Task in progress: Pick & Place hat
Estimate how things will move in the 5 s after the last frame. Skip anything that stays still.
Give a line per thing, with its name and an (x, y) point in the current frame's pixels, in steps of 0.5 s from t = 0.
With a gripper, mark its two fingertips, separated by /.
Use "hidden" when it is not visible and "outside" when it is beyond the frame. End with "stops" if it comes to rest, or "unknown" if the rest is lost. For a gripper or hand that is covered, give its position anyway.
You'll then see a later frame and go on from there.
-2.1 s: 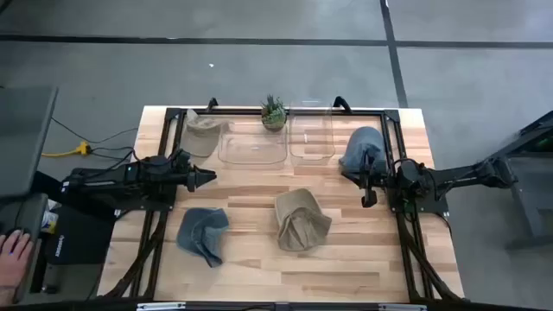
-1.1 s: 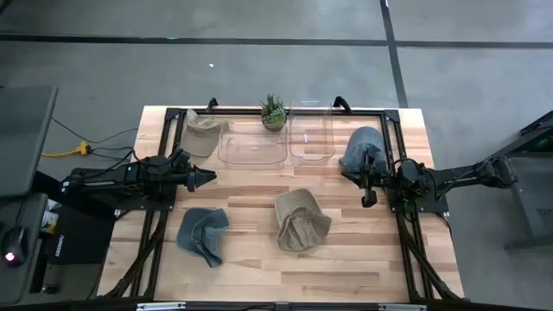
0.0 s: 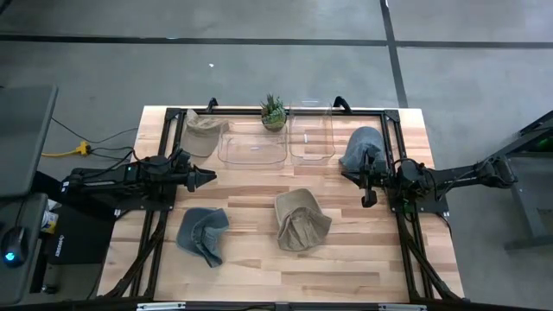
robot's left gripper: (215, 174)/(216, 177) (215, 170)/(217, 172) (216, 174)/(217, 177) (217, 175)/(216, 179) (213, 173)/(213, 182) (219, 186)/(219, 199) (220, 197)/(216, 211) (220, 202)/(215, 216) (219, 208)/(214, 221) (221, 212)/(216, 224) (220, 214)/(217, 225)

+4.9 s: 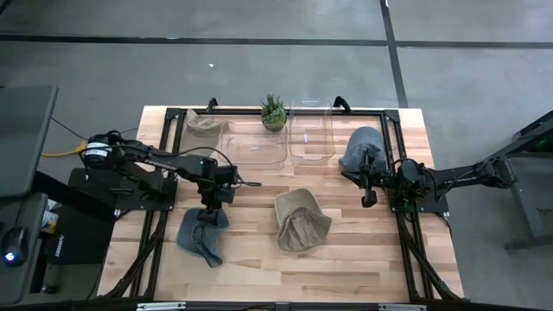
blue denim cap: (202, 234) (203, 234) (208, 236) (224, 232) (243, 212) (241, 193) (238, 176) (244, 170) (252, 169) (256, 165) (255, 155)
robot's left gripper: (220, 214)/(216, 225) (219, 219)/(218, 221) (219, 221)/(219, 221) (235, 214)/(235, 214) (248, 193)/(248, 193) (242, 174)/(242, 174) (237, 155)/(237, 155) (247, 149)/(247, 149) (254, 147)/(254, 147) (257, 147)/(257, 147) (254, 133)/(254, 133)
robot's right gripper: (341, 174)/(341, 173) (341, 174)/(341, 174) (341, 174)/(341, 173) (341, 174)/(341, 173) (341, 174)/(341, 174) (341, 174)/(341, 174) (341, 174)/(341, 174) (342, 172)/(342, 172) (339, 160)/(339, 158) (303, 174)/(304, 160) (294, 179)/(292, 163)

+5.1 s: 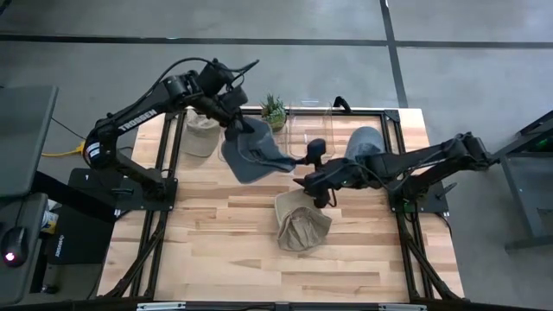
blue denim cap: (255, 152) (255, 151) (255, 151) (256, 155) (264, 167) (272, 168) (276, 147) (285, 107) (296, 71) (306, 46) (308, 43)
robot's left gripper: (253, 131)/(253, 131) (253, 131)/(253, 131) (254, 131)/(254, 131) (254, 128)/(254, 129) (254, 118)/(257, 124) (248, 110)/(254, 117) (243, 108)/(248, 111) (250, 107)/(255, 104) (260, 84)/(263, 73) (269, 77)/(270, 64) (290, 74)/(289, 59)
robot's right gripper: (293, 179)/(292, 163) (285, 177)/(284, 161) (283, 171)/(283, 163) (281, 168)/(281, 168) (280, 165)/(280, 165) (277, 156)/(277, 156) (283, 143)/(283, 143) (293, 97)/(293, 97) (306, 59)/(306, 59) (319, 35)/(319, 35) (321, 31)/(321, 31)

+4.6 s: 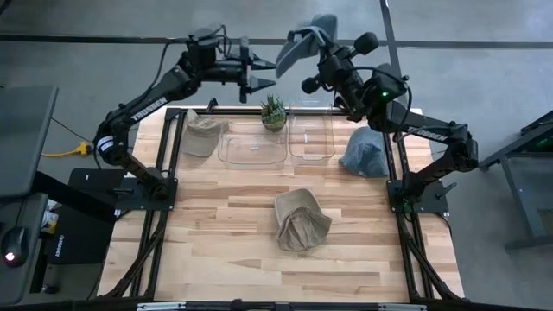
blue denim cap: (308, 42) (308, 43) (306, 43) (303, 43) (300, 43) (302, 47) (290, 49) (259, 71) (243, 96) (241, 116) (242, 128)
robot's left gripper: (274, 79)/(275, 65) (289, 69)/(288, 54) (289, 62)/(286, 48) (287, 57)/(287, 57) (288, 61)/(288, 61) (288, 60)/(288, 60) (280, 54)/(280, 54) (246, 76)/(246, 76) (234, 100)/(234, 100) (234, 122)/(234, 122) (236, 132)/(236, 132)
robot's right gripper: (320, 33)/(320, 33) (319, 34)/(319, 34) (311, 46)/(311, 46) (308, 59)/(308, 59) (303, 70)/(310, 62) (304, 78)/(316, 65) (313, 90)/(324, 77) (337, 101)/(350, 88) (341, 108)/(353, 95) stops

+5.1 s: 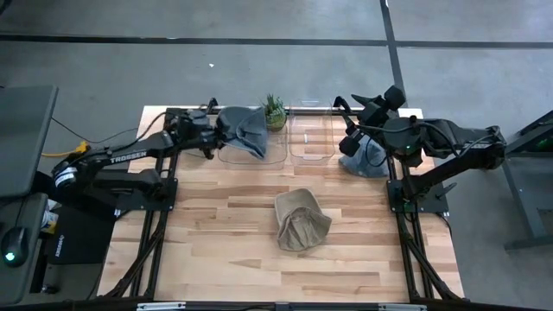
blue denim cap: (243, 130) (247, 135) (248, 138) (250, 138) (251, 139) (251, 140) stops
robot's left gripper: (237, 135)/(237, 135) (245, 139)/(245, 139) (243, 144)/(244, 143) (242, 143)/(248, 139) (230, 140)/(239, 137) (219, 131)/(229, 129) (238, 133)/(238, 133) (238, 149)/(238, 149) (237, 151)/(237, 151) (253, 131)/(255, 131) (253, 125)/(258, 126)
robot's right gripper: (339, 110)/(351, 97) (338, 112)/(349, 99) (337, 113)/(349, 100) (336, 114)/(347, 101) (336, 115)/(347, 101) (335, 116)/(346, 103) (333, 120)/(343, 107) (334, 121)/(344, 108) (335, 120)/(345, 107) (338, 122)/(348, 110) (344, 138)/(352, 126)

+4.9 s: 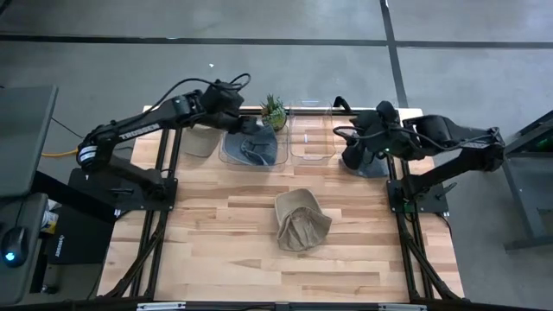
robot's left gripper: (253, 128)/(259, 128) (246, 132)/(248, 132) (238, 141)/(238, 140) (238, 146)/(238, 145) (237, 152)/(237, 152) (237, 155)/(237, 155) stops
robot's right gripper: (341, 134)/(350, 123) (349, 153)/(356, 142) (352, 152)/(359, 143) (343, 164)/(351, 154) (348, 175)/(356, 166) (348, 175)/(354, 165) (341, 183)/(348, 173) (344, 183)/(351, 174) (341, 185)/(349, 177) (346, 175)/(355, 167) (349, 164)/(358, 157)

